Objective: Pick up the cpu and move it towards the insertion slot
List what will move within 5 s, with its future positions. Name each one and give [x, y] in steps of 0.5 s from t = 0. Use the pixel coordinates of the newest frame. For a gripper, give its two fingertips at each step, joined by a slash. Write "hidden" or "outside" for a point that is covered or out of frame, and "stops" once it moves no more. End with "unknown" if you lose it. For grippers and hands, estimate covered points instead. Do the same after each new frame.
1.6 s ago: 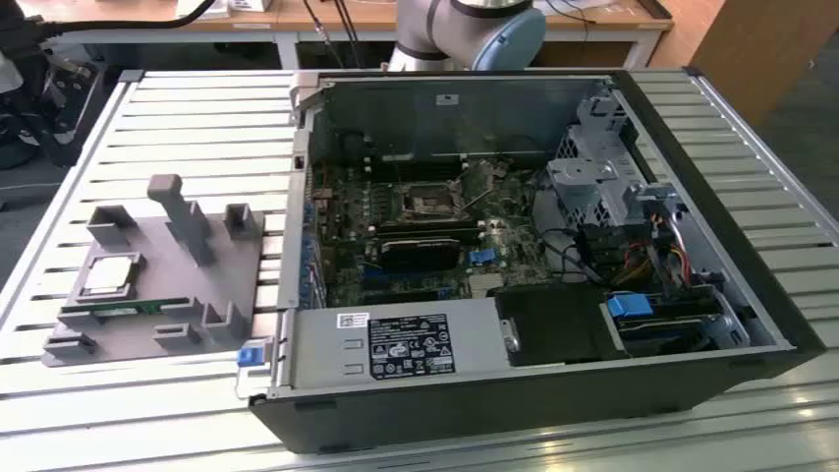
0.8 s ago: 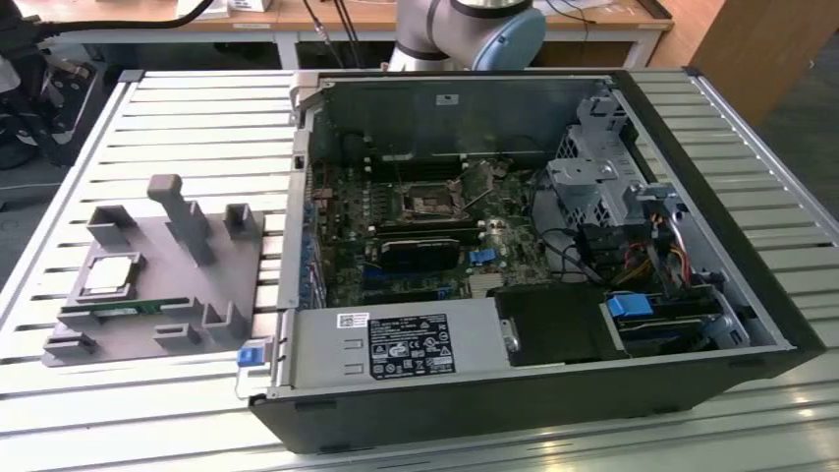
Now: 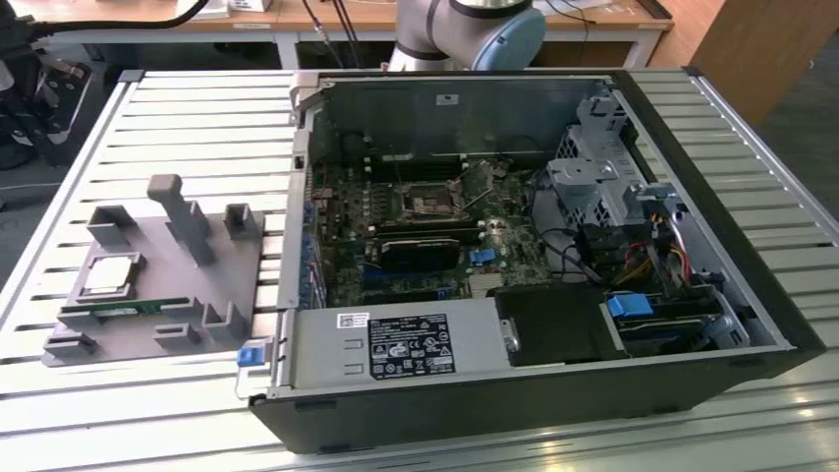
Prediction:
gripper: [62, 158]/[61, 158] [65, 163]/[64, 163] [65, 163]/[65, 164] [66, 165]/[66, 165] [67, 166]/[66, 166] [68, 167]/[67, 167] [69, 168]/[69, 169] [70, 170]/[70, 170] [70, 172]/[70, 172] [72, 176]/[71, 176] [73, 181]/[72, 181]

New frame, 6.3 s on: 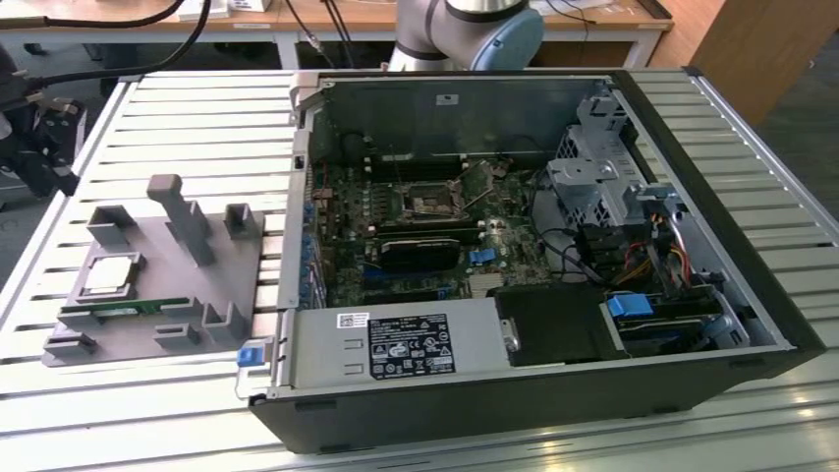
gripper: [66, 188]/[50, 189] [75, 189]/[39, 191] [81, 191]/[32, 193] [81, 193]/[33, 196] [82, 196]/[34, 199] [85, 196]/[31, 200] [89, 197]/[28, 200] [90, 200]/[30, 203] [92, 202]/[32, 206] stops

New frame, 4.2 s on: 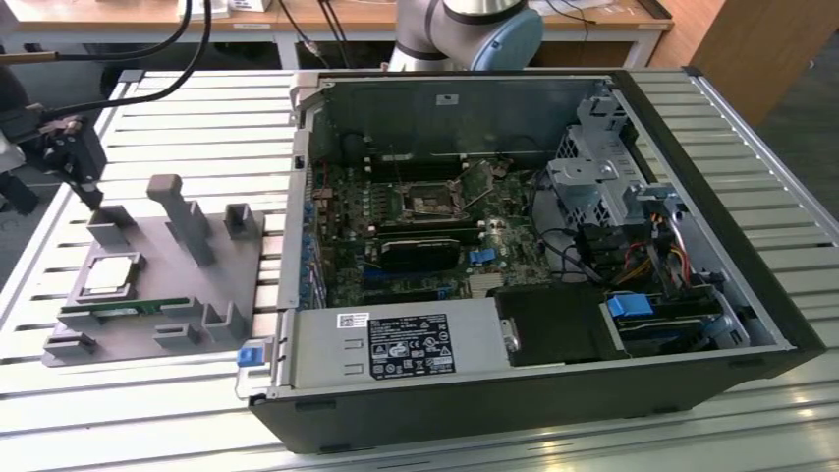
gripper: [92, 203]/[32, 206] [92, 205]/[32, 209] [91, 208]/[32, 212] [94, 212]/[35, 215] [96, 215]/[38, 218] [99, 219]/[41, 223] [102, 223]/[44, 227] [103, 225]/[46, 229] stops

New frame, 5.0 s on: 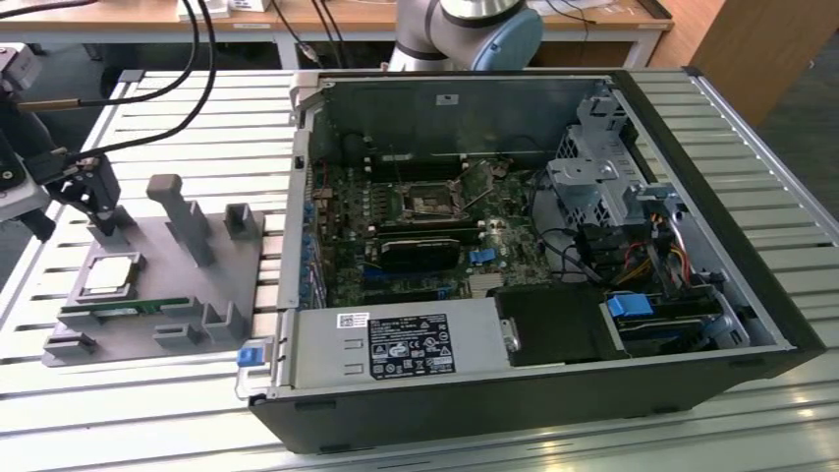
gripper: [106, 229]/[50, 233] [107, 231]/[51, 234] [108, 232]/[52, 236] [109, 235]/[53, 239] [110, 239]/[55, 243] [112, 242]/[56, 246] [114, 245]/[60, 249] [119, 247]/[59, 251] [123, 249]/[58, 253] stops

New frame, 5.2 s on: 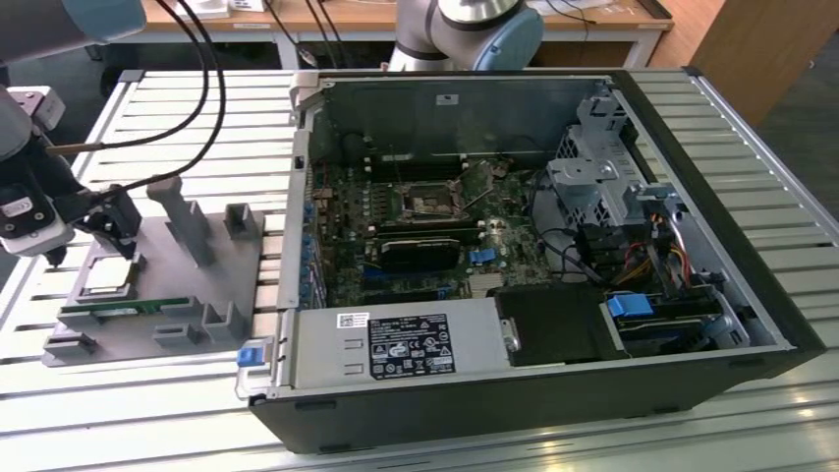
gripper: [127, 253]/[62, 258] [129, 256]/[65, 260] [131, 259]/[68, 264] [133, 262]/[70, 267] [135, 265]/[72, 270] [136, 267]/[74, 272] [137, 269]/[75, 274] [135, 272]/[80, 276] [134, 273]/[81, 278] [132, 274]/[86, 278] [129, 276]/[90, 279]

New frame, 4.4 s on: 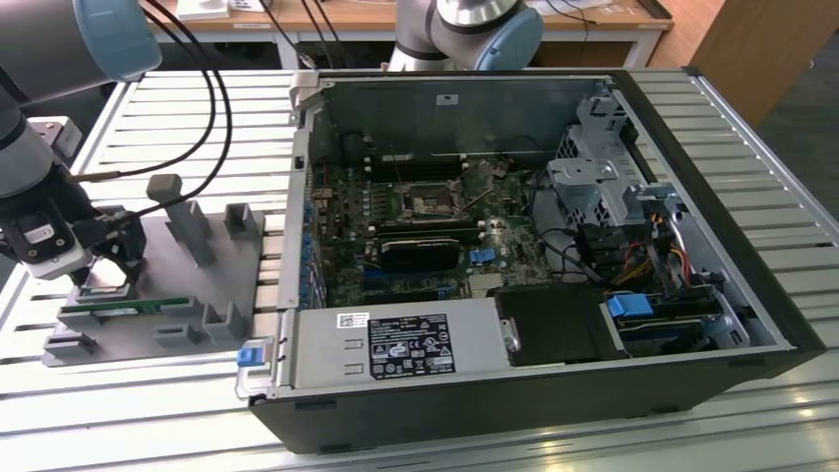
square silver CPU: [109, 273] [107, 271] [106, 270] [105, 269] [103, 267] [101, 265] [99, 263] [97, 261] [94, 258] [92, 256] [89, 253]
gripper: [132, 274]/[85, 278] [130, 275]/[89, 279] [129, 275]/[90, 278] [126, 272]/[86, 276] [125, 271]/[85, 274] [124, 269]/[83, 273] [122, 268]/[82, 271] [121, 266]/[80, 269] [119, 264]/[78, 267] [116, 261]/[75, 264] [114, 258]/[73, 262]

